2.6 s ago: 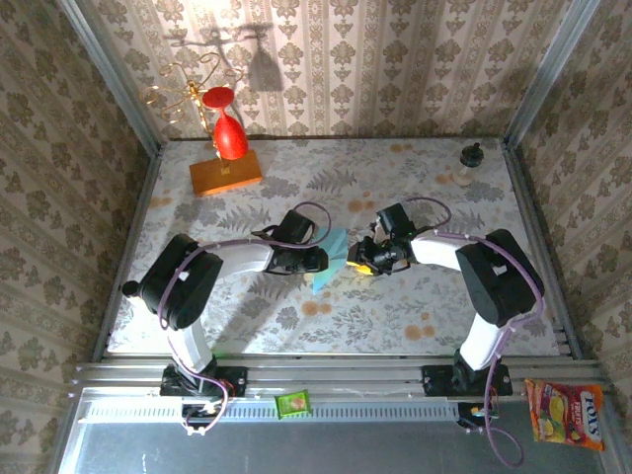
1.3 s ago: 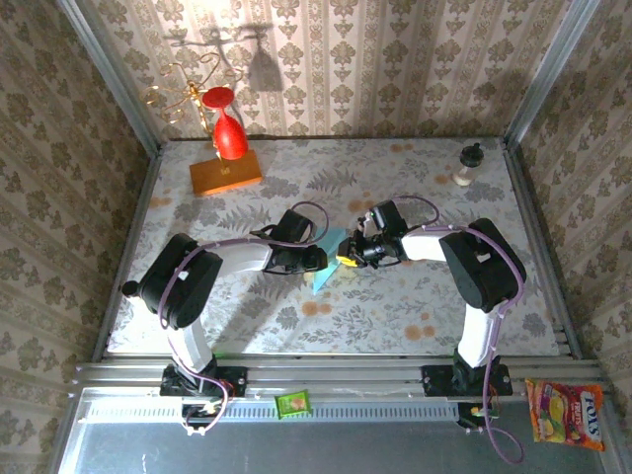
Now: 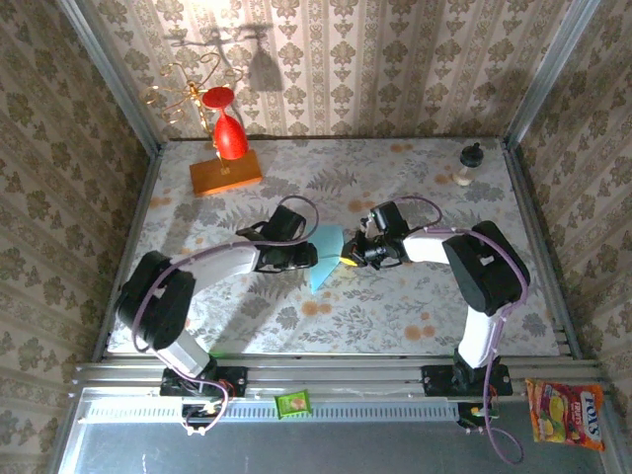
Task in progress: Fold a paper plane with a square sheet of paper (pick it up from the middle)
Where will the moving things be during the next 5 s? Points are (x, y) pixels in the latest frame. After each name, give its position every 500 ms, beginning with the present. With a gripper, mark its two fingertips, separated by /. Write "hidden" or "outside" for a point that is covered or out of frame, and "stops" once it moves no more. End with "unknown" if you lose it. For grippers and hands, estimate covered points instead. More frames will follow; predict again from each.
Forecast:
robot's left gripper: (302, 261)/(313, 259) (307, 264)/(328, 271) (316, 258)/(337, 271) (316, 263)/(332, 275) (320, 264)/(329, 270) (320, 265)/(325, 268) (316, 268)/(318, 269) (321, 264)/(321, 264) (328, 265)/(329, 264) (322, 265)/(322, 265) (321, 266)/(321, 266)
robot's right gripper: (341, 256)/(342, 257) (344, 251)/(345, 252) (338, 250)/(339, 251) (336, 252)/(337, 252) (336, 251)/(337, 252) (337, 247)/(344, 254) (350, 240)/(358, 248) (348, 241)/(364, 251) (336, 248)/(354, 253) (332, 249)/(351, 252) (327, 246)/(347, 247)

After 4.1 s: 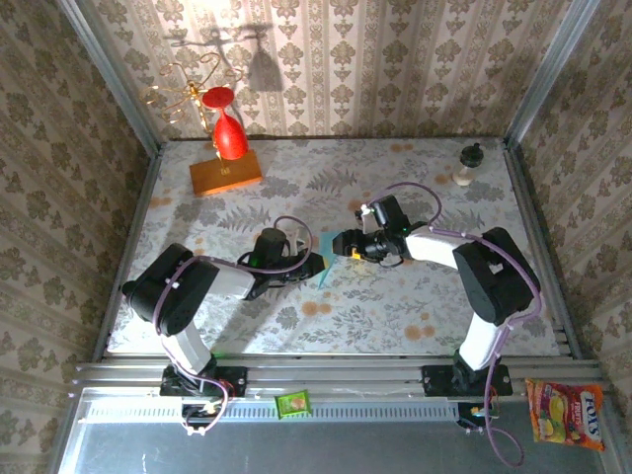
robot's left gripper: (327, 264)/(327, 264) (322, 264)/(322, 264) (321, 266)/(321, 266) (320, 267)/(321, 267) (310, 268)/(316, 264) (309, 266)/(321, 263) (311, 269)/(324, 267) (314, 267)/(323, 266) (319, 265)/(326, 264) (323, 264)/(327, 264) (328, 260)/(328, 260)

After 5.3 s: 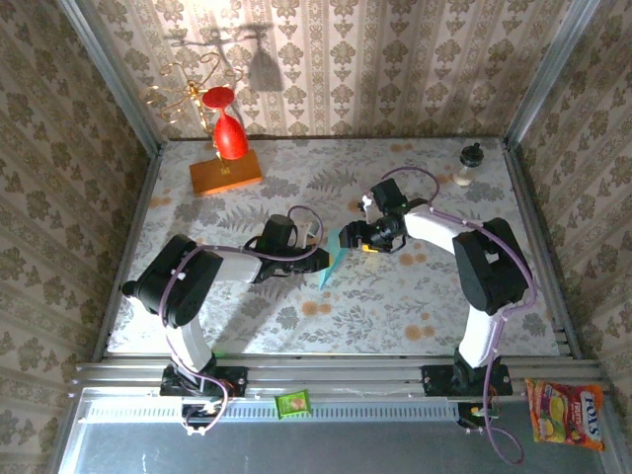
robot's left gripper: (332, 261)/(332, 261) (334, 267)/(334, 267) (337, 266)/(337, 266) (333, 268)/(337, 266) (323, 269)/(335, 268) (322, 272)/(335, 271) (324, 273)/(334, 273) stops
robot's right gripper: (343, 245)/(364, 247) (340, 249)/(362, 250) (339, 250)/(362, 249) (340, 251)/(364, 249) (340, 250)/(364, 249) (341, 250)/(364, 249) (341, 250)/(364, 249) (342, 250)/(364, 249) (344, 249)/(364, 249) (355, 243)/(375, 245) (340, 249)/(346, 250)

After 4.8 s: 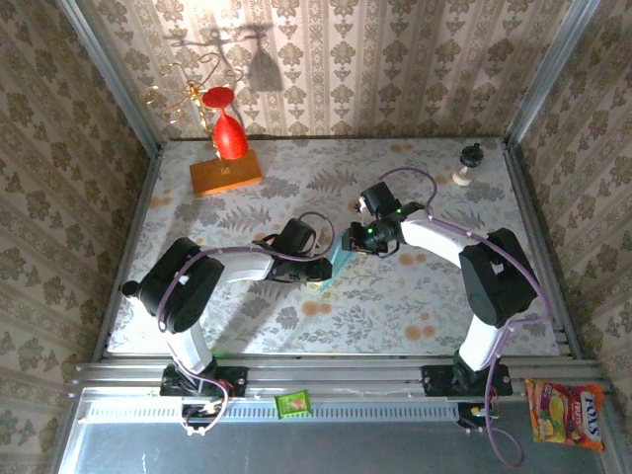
robot's left gripper: (325, 274)/(330, 274) (325, 274)/(331, 274) (325, 274)/(331, 274) (325, 274)/(330, 274) (325, 274)/(330, 274) (325, 274)/(330, 274) (325, 274)/(329, 274) (325, 275)/(329, 274) (324, 273)/(331, 273) (325, 267)/(332, 267) (336, 267)/(338, 267)
robot's right gripper: (346, 246)/(355, 248) (334, 252)/(338, 253) (336, 253)/(341, 254) (336, 252)/(341, 253) (338, 253)/(343, 255) stops

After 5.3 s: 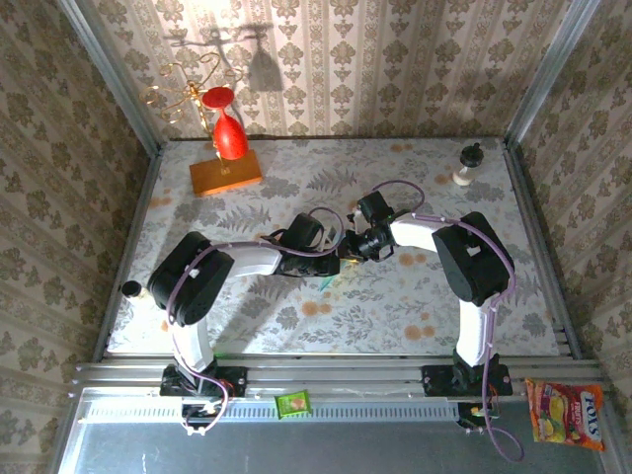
robot's left gripper: (338, 269)/(339, 269) (339, 272)/(339, 272) (340, 273)/(340, 273) (341, 275)/(341, 275) (341, 281)/(341, 281) (339, 286)/(339, 286) (338, 292)/(338, 292) (341, 270)/(341, 270) (338, 283)/(338, 283) (328, 302)/(329, 302) (332, 276)/(332, 276)

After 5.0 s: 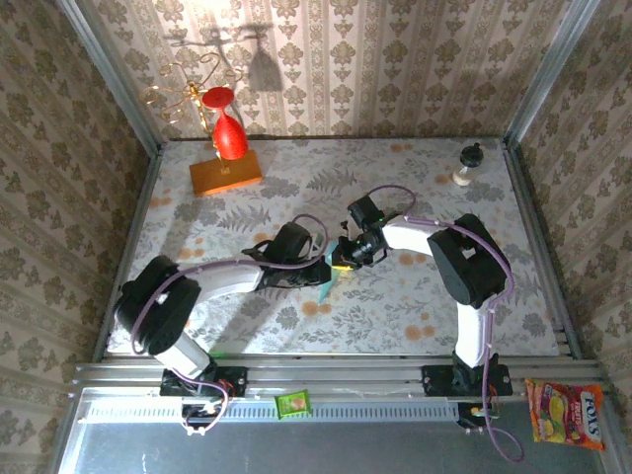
robot's left gripper: (330, 276)/(331, 276) (331, 283)/(331, 283) (332, 285)/(333, 285) (334, 286)/(334, 286) (335, 287)/(335, 287) (335, 287)/(336, 287) (338, 280)/(338, 280) (345, 268)/(346, 268) (344, 271)/(344, 271) stops
robot's right gripper: (335, 265)/(339, 266) (337, 259)/(341, 260) (344, 243)/(348, 243) (349, 245)/(354, 246) (354, 240)/(370, 241) (355, 250)/(369, 251) (357, 253)/(367, 254) stops

